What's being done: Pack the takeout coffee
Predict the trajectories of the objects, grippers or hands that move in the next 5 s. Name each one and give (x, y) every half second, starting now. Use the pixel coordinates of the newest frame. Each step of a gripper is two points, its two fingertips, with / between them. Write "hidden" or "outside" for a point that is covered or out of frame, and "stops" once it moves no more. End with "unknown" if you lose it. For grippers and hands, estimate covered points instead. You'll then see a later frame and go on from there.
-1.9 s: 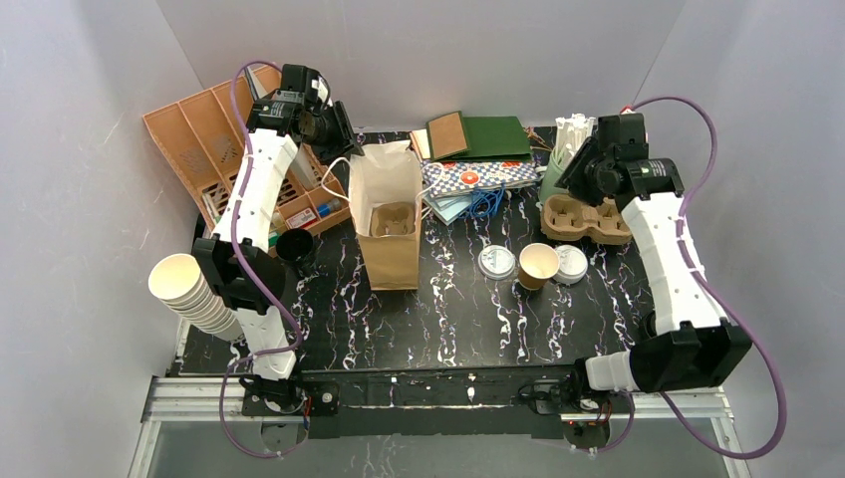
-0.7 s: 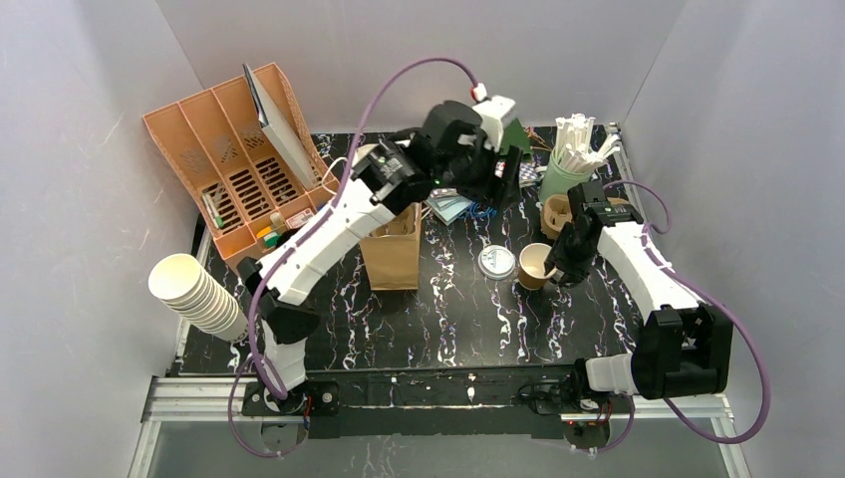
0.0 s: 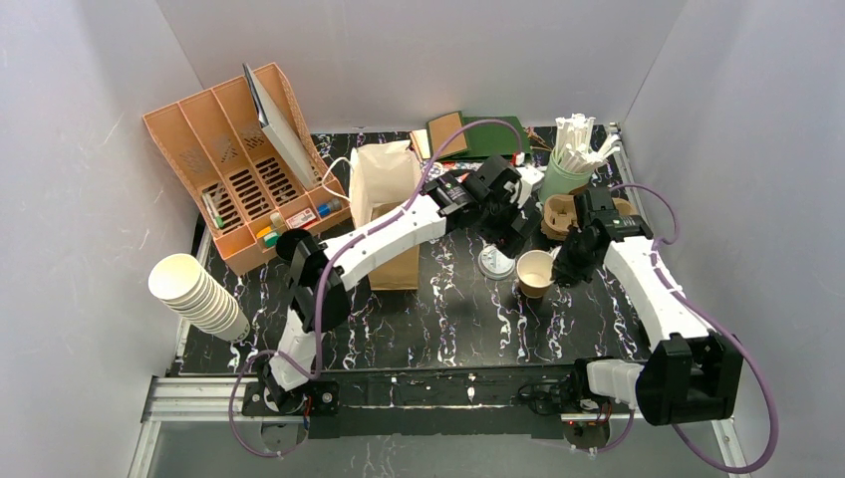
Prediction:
brown paper coffee cup: (535, 273) (533, 280) (532, 281) (535, 282) (528, 281) (517, 279) (507, 276) stops
robot's left gripper: (489, 228)/(521, 253) (485, 242)/(513, 268) (481, 247)/(509, 272) (483, 251)/(510, 275) (480, 247)/(505, 269) (473, 228)/(501, 251) (457, 226)/(488, 249) (465, 226)/(495, 248) (481, 241)/(508, 263) (489, 255)/(516, 278) (490, 260)/(516, 285)
robot's right gripper: (554, 278)/(555, 279) (542, 280)/(557, 290) (545, 272)/(568, 286) (544, 270)/(569, 284) (543, 272)/(568, 286) (537, 280)/(551, 288) (512, 283)/(522, 289) (507, 256)/(535, 270) (534, 242)/(565, 261) (534, 249)/(562, 269) (527, 257)/(548, 274)

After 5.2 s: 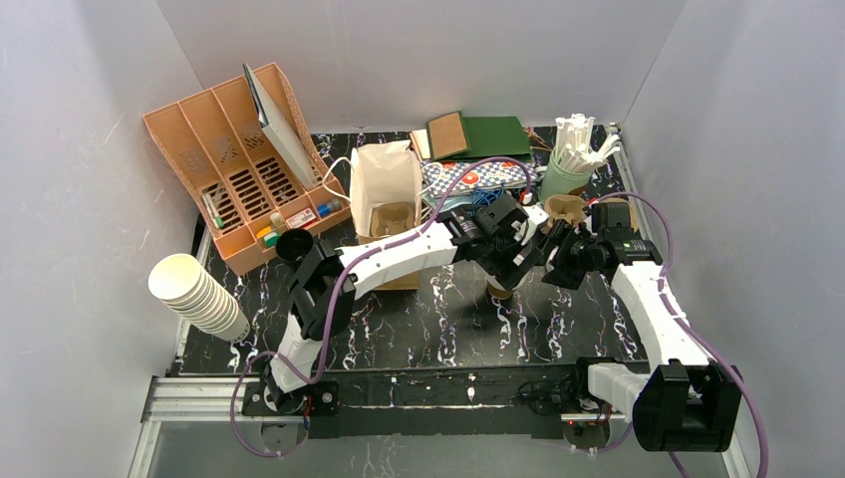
robot's left gripper: (491, 260)/(516, 285) (492, 258)/(518, 283) (489, 256)/(518, 283) (488, 251)/(518, 278) (471, 233)/(505, 255) (455, 233)/(482, 243) (449, 242)/(475, 249) (450, 243)/(476, 250) (447, 245)/(474, 252) (447, 249)/(473, 255) (447, 253)/(473, 258)
robot's right gripper: (524, 262)/(542, 277) (522, 265)/(536, 277) (521, 267)/(535, 279) (522, 262)/(539, 276) (522, 245)/(552, 260) (495, 258)/(530, 255) (492, 264)/(526, 258) (489, 270)/(523, 262) stops

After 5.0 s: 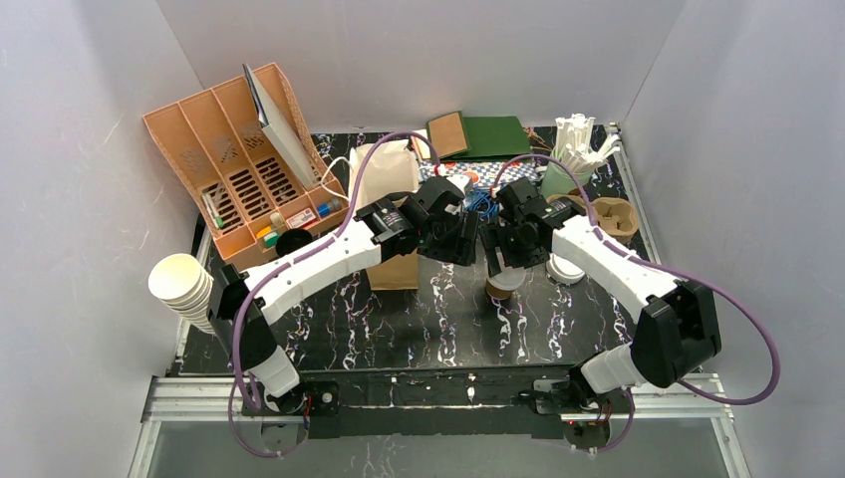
robot's left gripper: (448, 253)/(473, 258) (450, 254)/(476, 259) (451, 254)/(476, 260) (452, 255)/(477, 260) (464, 257)/(484, 261) (484, 273)/(496, 274) (488, 278)/(500, 277) (493, 267)/(503, 266) (492, 262)/(504, 263) (491, 268)/(502, 269) (491, 269)/(500, 270)
robot's right gripper: (492, 274)/(522, 266) (491, 274)/(522, 267) (491, 273)/(522, 267) (487, 270)/(524, 268) (509, 247)/(539, 251) (505, 235)/(518, 239) (501, 250)/(516, 255) (515, 264)/(527, 268) (523, 273)/(535, 278) (524, 267)/(533, 270) (522, 270)/(530, 272)

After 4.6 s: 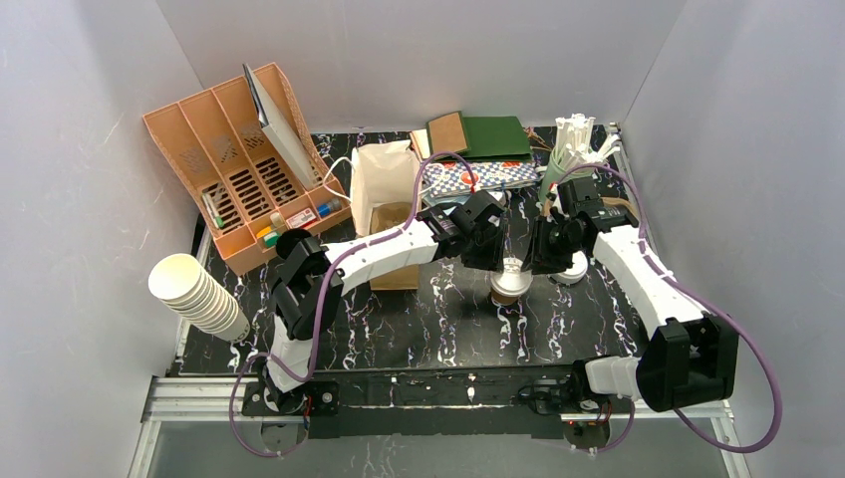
brown paper coffee cup: (507, 283) (507, 283) (507, 283) (507, 283) (507, 283) (507, 283) (507, 283) (507, 283) (505, 258) (499, 210) (489, 166)
white plastic cup lid: (510, 275) (510, 277) (510, 277) (510, 277) (510, 277) (510, 277) (510, 277) (510, 277) (508, 255) (504, 208) (499, 164)
robot's left gripper: (491, 268)/(502, 270) (491, 270)/(499, 271) (491, 273)/(498, 273) (491, 264)/(508, 267) (481, 209)/(511, 215) (373, 130)/(425, 129) (329, 149)/(383, 148) (312, 160)/(364, 157) (306, 170)/(355, 164) (322, 159)/(363, 150) (342, 155)/(371, 149)
robot's right gripper: (523, 268)/(532, 271) (522, 271)/(529, 273) (522, 274)/(529, 276) (519, 267)/(538, 272) (508, 266)/(545, 269) (495, 273)/(532, 276) (494, 276)/(531, 278) (495, 275)/(530, 277) (496, 271)/(530, 272) (493, 205)/(529, 203) (484, 161)/(521, 157)

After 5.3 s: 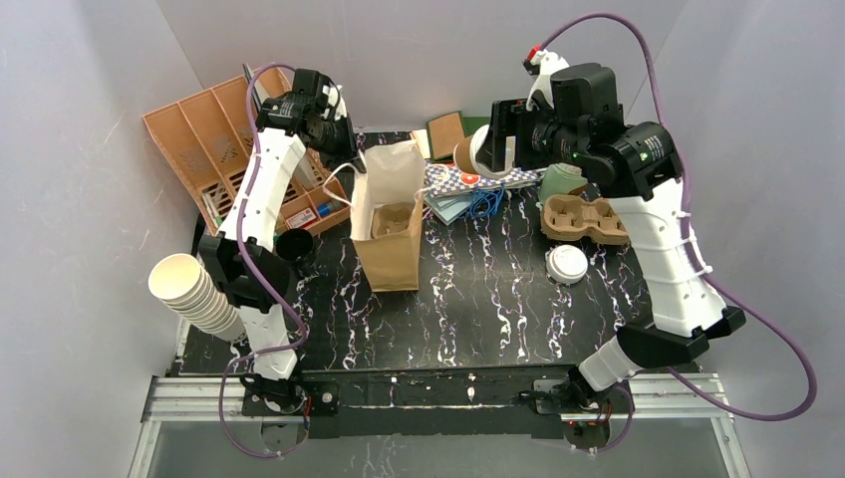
brown paper coffee cup: (481, 153) (509, 185) (528, 192) (540, 182) hidden hidden hidden (531, 173) (512, 184) (504, 213) (496, 229)
white plastic cup lid: (492, 152) (519, 184) (537, 192) (548, 182) hidden hidden hidden (541, 174) (524, 184) (513, 210) (499, 228)
brown paper bag with handles: (388, 217) (417, 256) (439, 263) (471, 260) (481, 264) (481, 264) (479, 260) (467, 235) (476, 233) stops
brown pulp cup carrier: (392, 224) (415, 259) (441, 267) (473, 274) (478, 277) (478, 277) (478, 277) hidden hidden (479, 246) (483, 248)
white-lidded coffee cup: hidden (410, 283) (429, 287) (451, 290) (456, 289) (456, 289) (456, 289) hidden hidden (453, 232) (461, 229)
robot's left gripper: (365, 172)/(367, 171) (398, 204)/(400, 204) (417, 201)/(419, 201) (452, 188)/(475, 188) (381, 179)/(415, 164) (394, 281)/(430, 248) (427, 275)/(446, 256) (408, 208)/(410, 207) (431, 204)/(435, 204) (436, 188)/(438, 188) (455, 180)/(457, 180)
robot's right gripper: (480, 155)/(516, 150) (508, 193)/(546, 188) (517, 199)/(554, 195) (543, 184)/(585, 182) (559, 185)/(603, 183) (556, 190)/(599, 187) (556, 184)/(600, 180) (537, 186)/(578, 177) (512, 190)/(548, 176) (502, 216)/(537, 204) (484, 232)/(516, 225)

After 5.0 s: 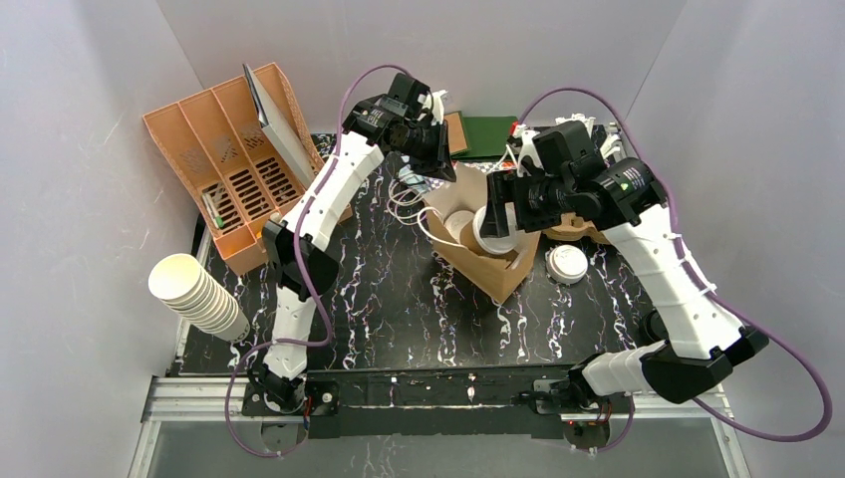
brown paper coffee cup: (495, 230) (483, 225) (495, 224) (502, 227) (502, 242) (499, 257) hidden hidden hidden hidden hidden
white plastic cup lid: (498, 230) (483, 223) (495, 223) (504, 226) (503, 240) (500, 256) hidden hidden hidden hidden hidden
brown paper bag with handles: (482, 234) (486, 239) (487, 239) (487, 239) (494, 244) (507, 249) (514, 237) (510, 238) (502, 243) (497, 240) (492, 240)
brown pulp cup carrier: (483, 248) (485, 251) (485, 251) (485, 251) (491, 256) (503, 264) hidden hidden hidden hidden hidden
white-lidded coffee cup: (462, 228) (463, 231) (464, 233) (465, 234) (465, 234) hidden (487, 209) (480, 214) (471, 221) stops
robot's left gripper: (455, 180)/(457, 180) (460, 176)/(468, 174) (430, 166)/(457, 165) (432, 186)/(456, 193) (451, 192)/(453, 193) (476, 189)/(477, 190) (477, 181)/(478, 182) (471, 182)/(472, 183) (465, 198)/(466, 200) stops
robot's right gripper: (482, 232)/(515, 226) (470, 224)/(504, 219) (489, 224)/(524, 215) (488, 226)/(522, 214) (489, 243)/(523, 231) (487, 257)/(520, 241) (503, 256)/(537, 240) (494, 264)/(526, 247) (489, 266)/(520, 250) (480, 263)/(510, 244) (487, 260)/(519, 240)

